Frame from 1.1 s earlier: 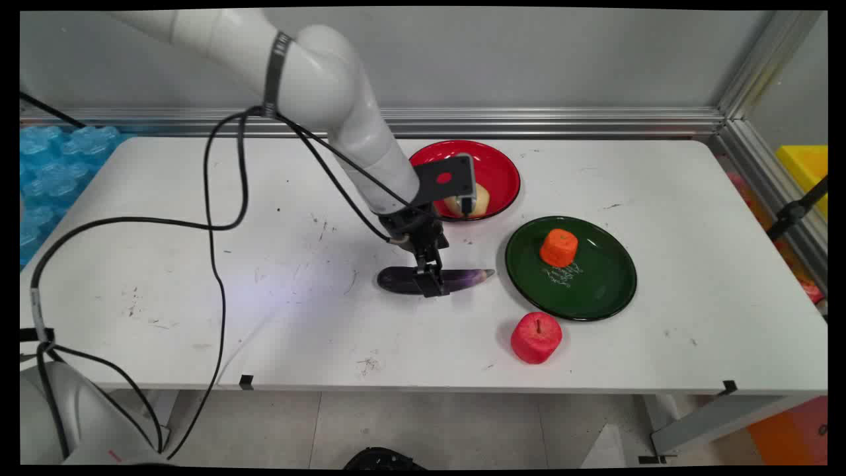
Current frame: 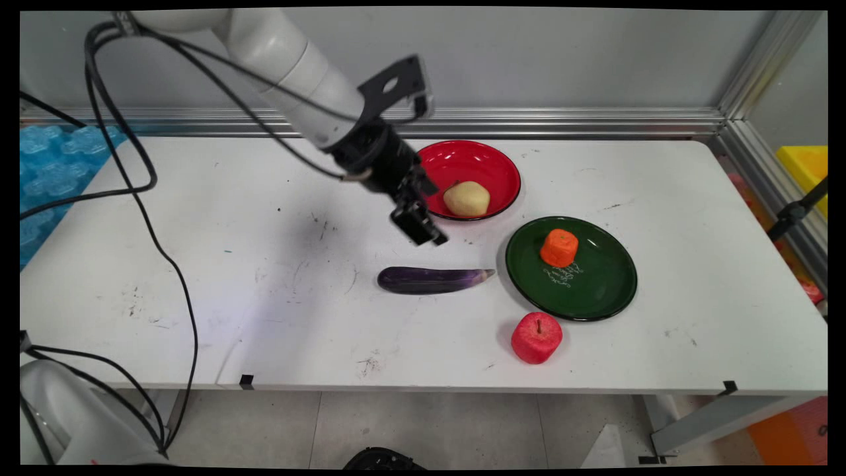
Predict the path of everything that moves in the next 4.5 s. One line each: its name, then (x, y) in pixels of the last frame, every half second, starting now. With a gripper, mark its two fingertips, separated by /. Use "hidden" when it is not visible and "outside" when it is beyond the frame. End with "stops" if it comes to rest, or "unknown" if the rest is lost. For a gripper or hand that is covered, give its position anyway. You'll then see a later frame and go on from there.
orange carrot piece: (559, 247) (559, 247) (559, 247) (559, 247) (559, 247) (557, 241) (534, 223) (489, 212) (454, 218) (447, 234)
robot gripper: (440, 243)/(422, 241) (506, 208)/(491, 208) (549, 222)/(538, 218) (563, 251)/(555, 233) (567, 259)/(559, 239) (567, 253)/(558, 235) (543, 235)/(535, 218) (496, 223)/(488, 206) (460, 230)/(453, 213) (452, 246)/(447, 229)

